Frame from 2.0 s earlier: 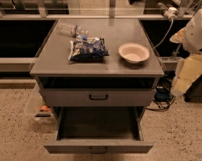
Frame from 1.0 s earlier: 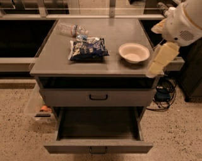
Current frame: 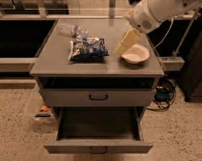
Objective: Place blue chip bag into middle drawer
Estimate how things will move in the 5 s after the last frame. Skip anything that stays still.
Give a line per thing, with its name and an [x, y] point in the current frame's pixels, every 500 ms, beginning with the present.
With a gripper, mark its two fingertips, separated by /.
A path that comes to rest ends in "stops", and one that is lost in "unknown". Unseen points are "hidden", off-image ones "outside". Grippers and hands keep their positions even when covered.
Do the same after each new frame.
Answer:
blue chip bag: [88, 50] [88, 50] [88, 50] [88, 50] [87, 50] [86, 49] [84, 48] [84, 48] [86, 47] [85, 47] [88, 50]
robot gripper with yellow fingers: [117, 54]/[123, 16] [116, 56]/[127, 20] [113, 55]/[125, 25] [109, 56]/[123, 30] [105, 57]/[119, 32] [100, 57]/[115, 35] [97, 55]/[111, 38] [100, 50]/[105, 42] [103, 47]/[105, 43] [102, 47]/[104, 43] [104, 47]/[106, 44]

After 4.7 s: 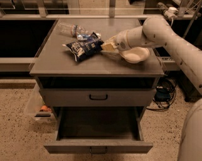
blue chip bag: [85, 47] [89, 51] [93, 55] [96, 60] [99, 66] [100, 71] [100, 75] [104, 85] [112, 104] [116, 119] [114, 123]
robot gripper with yellow fingers: [101, 47]/[104, 43] [105, 48]/[107, 44] [109, 48]/[111, 45] [113, 53]/[115, 50] [117, 64]/[118, 61] [118, 71]/[119, 67] [119, 77]/[120, 74] [121, 85]/[122, 82] [126, 99]/[127, 96] [128, 112]/[128, 109] [125, 119]/[126, 116]

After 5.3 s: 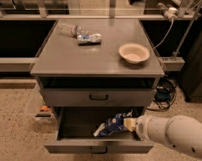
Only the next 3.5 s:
blue chip bag: [115, 125] [114, 126] [112, 126] [110, 128] [109, 130] [109, 130] [109, 130] [112, 133]
robot gripper with yellow fingers: [124, 123]/[125, 120] [123, 123]/[124, 120] [121, 123]/[122, 121] [119, 125]/[120, 123] [117, 128]/[118, 125] [117, 128]/[118, 126] [117, 128]/[118, 125] [112, 127]/[118, 125]

